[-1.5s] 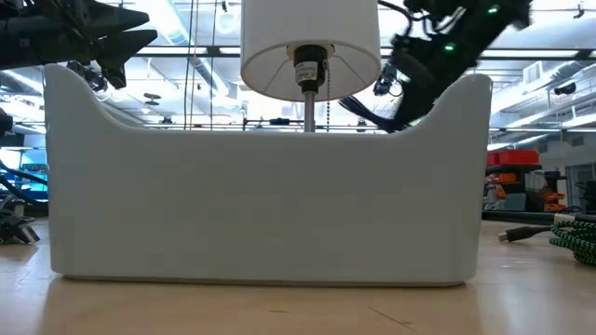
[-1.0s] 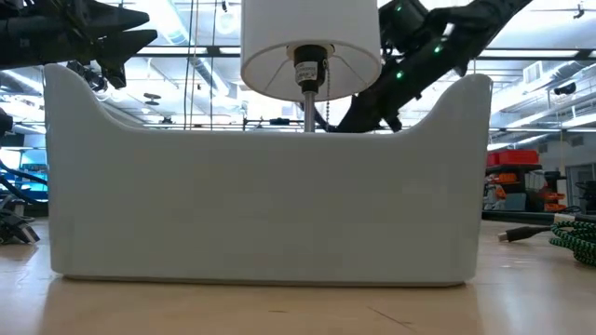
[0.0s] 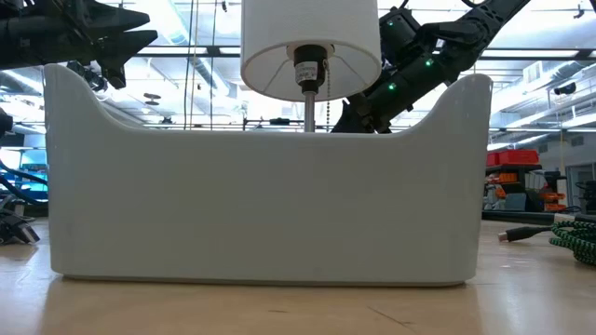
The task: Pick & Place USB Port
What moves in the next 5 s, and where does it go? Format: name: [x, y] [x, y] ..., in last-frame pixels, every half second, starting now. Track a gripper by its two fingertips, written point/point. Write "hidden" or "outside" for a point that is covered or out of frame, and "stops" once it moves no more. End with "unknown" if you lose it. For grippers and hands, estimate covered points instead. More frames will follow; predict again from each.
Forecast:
black USB cable: [562, 228] [562, 228] [562, 228] [562, 228] [562, 228] [562, 228] [563, 228] [567, 216] [575, 166] hidden [410, 7]
robot's right gripper: [325, 141]/[328, 144] [355, 125]/[356, 130] [451, 115]/[452, 123] outside outside outside outside outside [559, 128]/[559, 129] outside outside

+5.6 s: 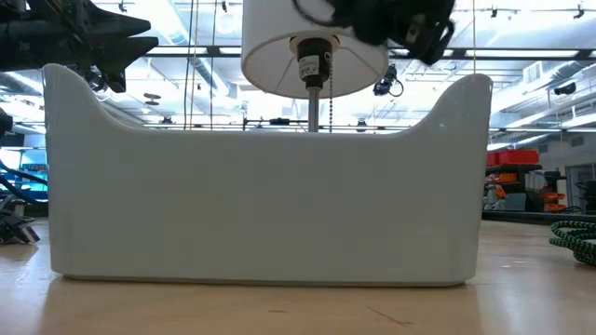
black USB cable: [372, 20] [346, 42] hidden hidden hidden hidden hidden hidden hidden hidden hidden
green braided cable: [581, 242] [581, 242] [581, 242] [581, 242] [581, 242] [581, 242] [581, 242] [579, 242] [574, 243] [551, 173] [514, 83]
robot's right gripper: [347, 8]/[347, 11] [327, 27]/[326, 42] [339, 39]/[337, 68] [404, 78]/[398, 96] outside outside outside outside outside [589, 188]/[589, 188] [502, 82]/[502, 82]

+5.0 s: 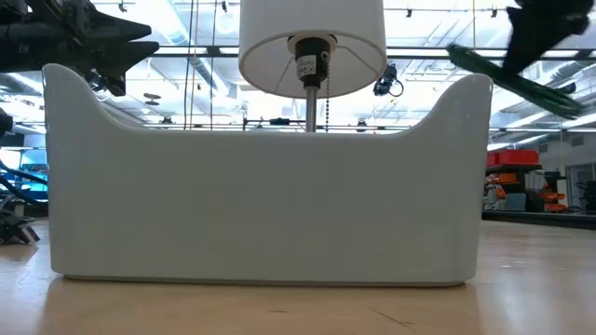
green braided cable: [514, 83] [451, 50] [385, 95] [341, 124] [333, 134] [332, 135] hidden hidden hidden hidden hidden
robot's right gripper: [502, 82]/[502, 82] [449, 54]/[449, 54] [376, 76]/[376, 76] [335, 110]/[335, 110] [330, 134]/[330, 134] [328, 134]/[331, 137] [328, 130]/[332, 134] [406, 69]/[406, 78] outside outside outside

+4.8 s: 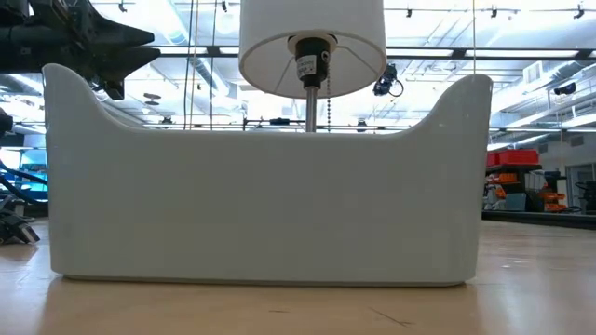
black USB cable: hidden hidden hidden hidden hidden hidden hidden [400, 9] [380, 22] [360, 34] [344, 44]
robot's right gripper: outside outside outside outside outside outside outside outside [352, 2]/[352, 2] outside/[354, 4] outside/[351, 10]

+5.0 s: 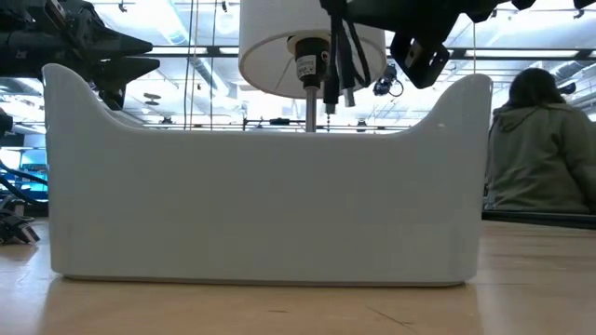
black USB cable: hidden hidden hidden hidden hidden hidden hidden hidden hidden [125, 28] [19, 4]
robot's left gripper: [159, 63]/[152, 48] [159, 63]/[152, 49] [158, 88]/[161, 80] [146, 118]/[149, 114] [143, 139]/[150, 137] [133, 178]/[140, 178] [127, 198]/[136, 201] [127, 212]/[132, 214] [155, 165]/[155, 165] [136, 41]/[136, 41] outside
robot's right gripper: outside/[351, 10] outside/[349, 13] outside outside/[434, 11] outside outside stops

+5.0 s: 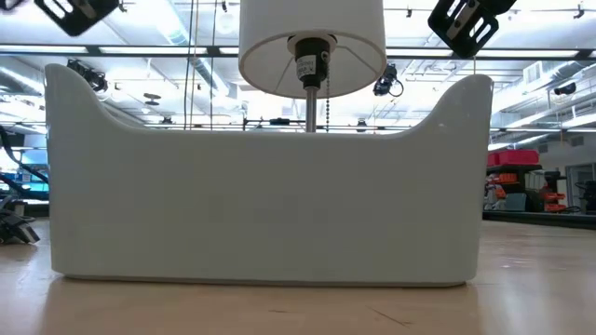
black USB cable: [11, 2] [123, 15] [205, 47] hidden hidden hidden hidden hidden hidden hidden hidden
robot's left gripper: outside [179, 4]/[179, 4] [225, 52]/[225, 51] [230, 61]/[218, 38] [173, 50]/[154, 25] [129, 132]/[124, 135] [144, 155]/[134, 161] [146, 186]/[129, 195] [147, 207]/[126, 220] [123, 216]/[122, 217] [133, 183]/[133, 183]

